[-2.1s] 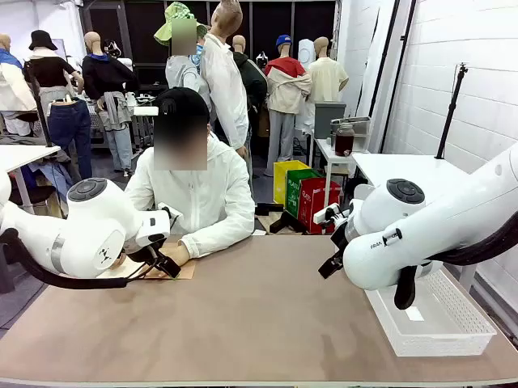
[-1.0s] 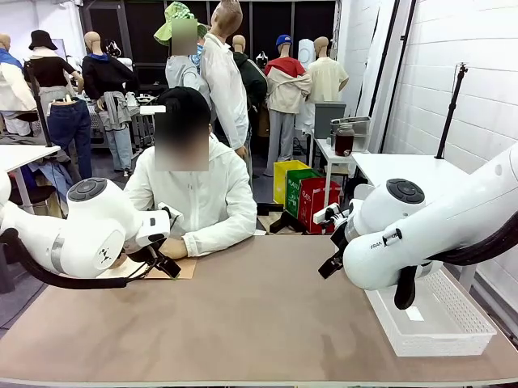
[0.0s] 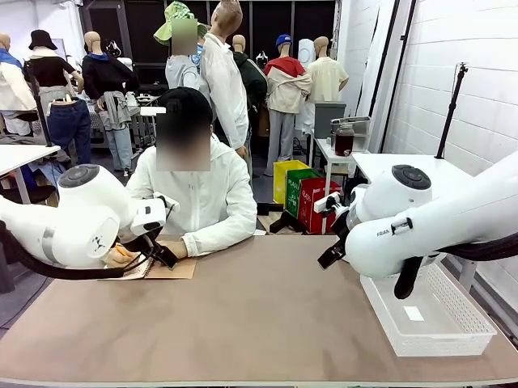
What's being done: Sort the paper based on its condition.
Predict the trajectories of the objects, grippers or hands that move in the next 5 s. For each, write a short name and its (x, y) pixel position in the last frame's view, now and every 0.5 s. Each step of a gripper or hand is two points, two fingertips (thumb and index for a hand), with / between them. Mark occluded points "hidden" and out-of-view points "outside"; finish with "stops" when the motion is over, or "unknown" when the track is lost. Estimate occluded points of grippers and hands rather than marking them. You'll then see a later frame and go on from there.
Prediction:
robot's left gripper: (173, 267)/(150, 254) (162, 251)/(137, 239) (146, 243)/(117, 233) (135, 234)/(103, 224) stops
robot's right gripper: (346, 250)/(323, 265) (354, 238)/(330, 253) (370, 226)/(346, 243) (376, 218)/(351, 236) stops

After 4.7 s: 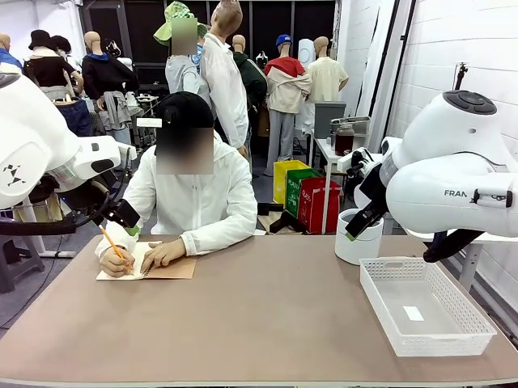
hand on the left: (133, 262)/(129, 268) (131, 263)/(127, 269) (128, 262)/(124, 268) (125, 261)/(122, 268) (125, 262)/(122, 269) (124, 261)/(122, 269) (124, 261)/(121, 268) stops

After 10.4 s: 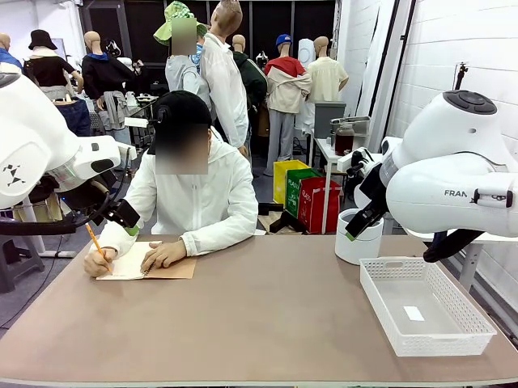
orange pencil: (99, 249) (94, 250) (87, 251) (92, 251) (92, 251) (92, 251) (92, 250) (92, 250) (92, 250) (110, 243) (139, 231)
hand on the left: (111, 260)/(108, 268) (106, 260)/(103, 267) (100, 259)/(97, 266) (105, 261)/(102, 269) (105, 261)/(102, 269) (104, 261)/(101, 269) (104, 261)/(100, 269) (103, 261)/(99, 269) (103, 261)/(100, 269) (113, 251)/(110, 261) (129, 235)/(127, 248)
hand on the right: (149, 245)/(141, 272) (149, 245)/(141, 272) (149, 245)/(141, 272) (149, 245)/(141, 272) (149, 245)/(141, 272) (149, 245)/(141, 272) (149, 245)/(141, 272) (149, 245)/(141, 272) (149, 245)/(141, 272) (151, 237)/(147, 259) (155, 223)/(157, 238)

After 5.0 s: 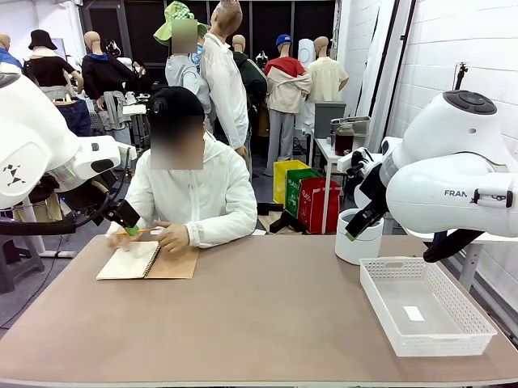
orange pencil: (139, 231) (216, 255) (221, 264) stops
white sheet of notebook paper: (129, 260) (129, 260) (129, 260) (129, 259) (131, 256) (141, 245) (161, 225) (171, 211) (165, 209) (158, 218) (164, 220)
hand on the left: (129, 235)/(127, 248) (138, 268)/(118, 277) (141, 264)/(136, 275) (140, 256)/(136, 272) (149, 254)/(143, 269) (168, 237)/(160, 252) (187, 213)/(182, 228) (180, 195)/(175, 205) (169, 197)/(165, 205) (172, 206)/(169, 216) (183, 208)/(179, 218)
hand on the right: (155, 223)/(157, 238) (212, 249)/(218, 255) (203, 254)/(210, 258) (179, 248)/(185, 256) (159, 256)/(151, 271) (159, 256)/(151, 271) (159, 256)/(151, 271) (165, 241)/(155, 257) (168, 226)/(168, 229) (164, 229)/(171, 221) (165, 231)/(173, 224)

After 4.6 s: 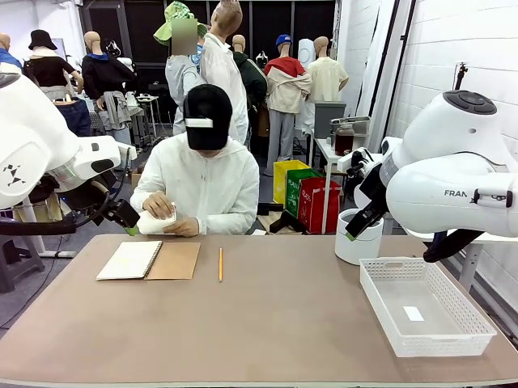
white sheet of notebook paper: (157, 220) (166, 220) (169, 221) (165, 217) (162, 215) (163, 214) (163, 214) (160, 215) (158, 217) hidden hidden
hand on the left: (173, 208)/(170, 217) (185, 208)/(181, 218) (180, 209)/(176, 217) (168, 210)/(169, 220) (162, 210)/(165, 221) (163, 209)/(168, 218) (160, 208)/(168, 215) (150, 206)/(165, 214) (140, 204)/(162, 213) (138, 207)/(155, 221) (142, 215)/(146, 236)
hand on the right: (163, 230)/(170, 223) (166, 231)/(174, 224) (175, 228)/(177, 222) (168, 218)/(166, 222) (166, 210)/(160, 219) (170, 204)/(162, 212) (170, 202)/(160, 209) (166, 206)/(155, 212) (161, 210)/(149, 215) (163, 213)/(153, 218) (171, 216)/(164, 221)

